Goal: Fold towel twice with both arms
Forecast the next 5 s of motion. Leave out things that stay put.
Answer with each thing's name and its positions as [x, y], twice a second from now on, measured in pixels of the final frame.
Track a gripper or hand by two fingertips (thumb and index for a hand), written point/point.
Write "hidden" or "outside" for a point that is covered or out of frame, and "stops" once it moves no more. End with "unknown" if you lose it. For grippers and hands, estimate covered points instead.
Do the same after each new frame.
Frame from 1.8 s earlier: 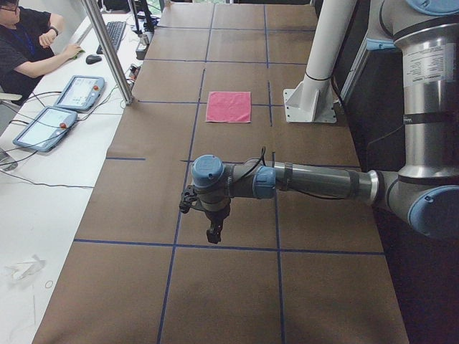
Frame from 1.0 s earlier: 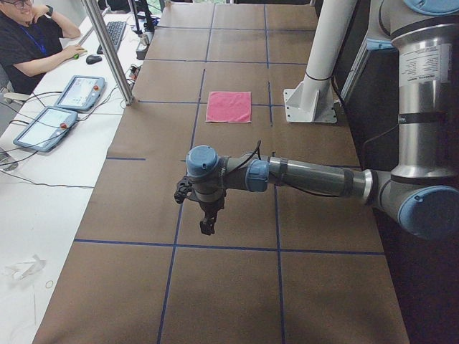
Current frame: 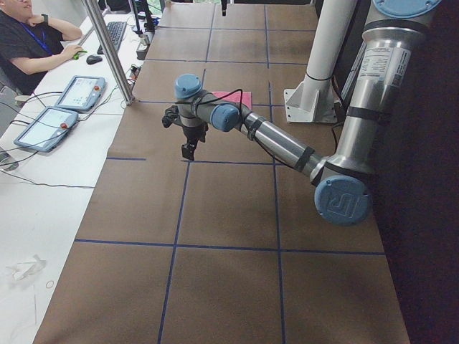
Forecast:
robot's left gripper: [189, 164]/[200, 147] [213, 130]/[218, 115] [235, 117]/[235, 103] [245, 117]/[241, 103] [245, 121]/[241, 108] [246, 124]/[242, 113] [247, 123]/[244, 114] [247, 121]/[244, 115] stops
robot's right gripper: [223, 15]/[222, 10] [222, 32]/[223, 27] [230, 56]/[232, 50] [238, 72]/[242, 65] [239, 76]/[244, 69] stops

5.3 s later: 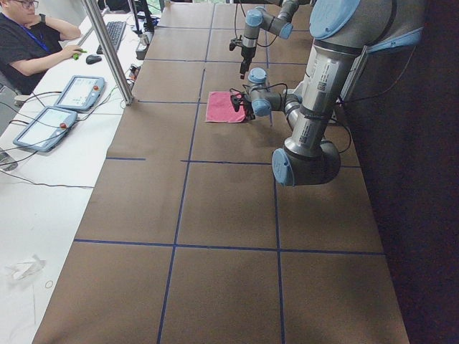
hand on the right: [77, 47]/[82, 50] [77, 47]/[82, 50] [77, 47]/[82, 50] [77, 47]/[82, 50] [77, 47]/[82, 50] [77, 47]/[82, 50] [76, 44]/[81, 48] [73, 41]/[78, 45] [68, 38]/[74, 41] [35, 29]/[42, 30] [15, 23]/[23, 23]
robot's left gripper: [246, 120]/[246, 119] [246, 119]/[246, 119] [246, 118]/[246, 118] [246, 118]/[246, 118] [246, 119]/[246, 119] [247, 116]/[247, 115] [255, 103]/[255, 103] [251, 109]/[250, 109] [241, 111]/[241, 111] [233, 114]/[232, 113] [217, 115]/[213, 105]
robot's right gripper: [241, 79]/[245, 72] [241, 85]/[246, 80] [243, 94]/[247, 89] [246, 96]/[249, 92] [247, 94]/[248, 93] [246, 90]/[246, 90] [250, 80]/[250, 80] [245, 83]/[245, 83] [234, 85]/[234, 85] [226, 87]/[226, 86] [209, 85]/[214, 80]

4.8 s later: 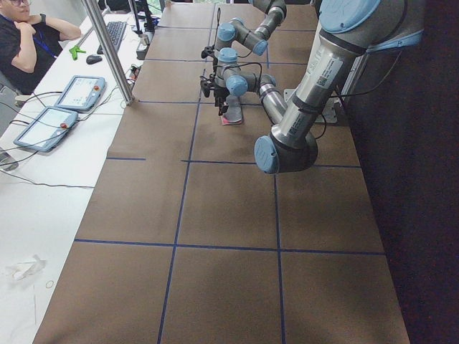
pink and grey towel: [231, 107] [230, 108] [230, 108] [229, 108] [229, 108] [229, 108] [229, 106] [228, 103] [227, 99] [225, 98] [223, 96]
hand on the left: [25, 20]/[21, 19] [26, 18]/[22, 16] [28, 16]/[24, 13] [29, 14]/[25, 11] stops
robot's left gripper: [222, 115]/[219, 109] [217, 115]/[213, 104] [226, 117]/[222, 104] [234, 121]/[230, 108] [240, 123]/[236, 112] [242, 124]/[239, 118] [242, 122]/[241, 120] [241, 111]/[241, 110] [234, 93]/[234, 93] [229, 85]/[229, 85] [222, 84]/[221, 81]
robot's right gripper: [214, 88]/[218, 85] [206, 82]/[213, 74] [207, 68]/[212, 60] [211, 44]/[212, 35] [213, 40]/[213, 32] [213, 40]/[213, 32] [213, 40]/[213, 32] [213, 40]/[213, 32] [213, 39]/[213, 31] stops

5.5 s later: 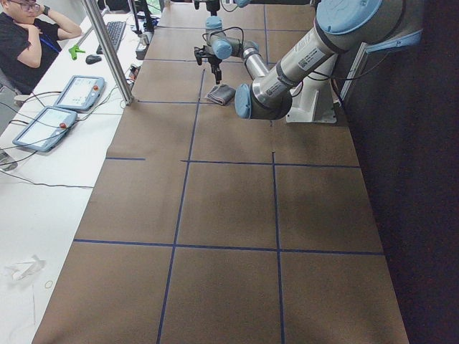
hand on the right: [16, 23]/[30, 25] [16, 23]/[30, 25] [15, 23]/[29, 25] [14, 23]/[29, 25] [15, 23]/[29, 26] [16, 24]/[30, 26] [16, 24]/[30, 27] [16, 24]/[30, 27] [23, 24]/[35, 27] [38, 25]/[47, 27] [52, 27]/[59, 28]
robot's left gripper: [218, 85]/[214, 74] [209, 98]/[209, 86] [195, 121]/[201, 108] [179, 158]/[191, 143] [190, 209]/[202, 188] [207, 235]/[217, 211] [210, 239]/[219, 215] [210, 246]/[220, 223] stops
robot's right gripper: [214, 34]/[214, 27] [216, 23]/[214, 16] [222, 5]/outside outside outside stops

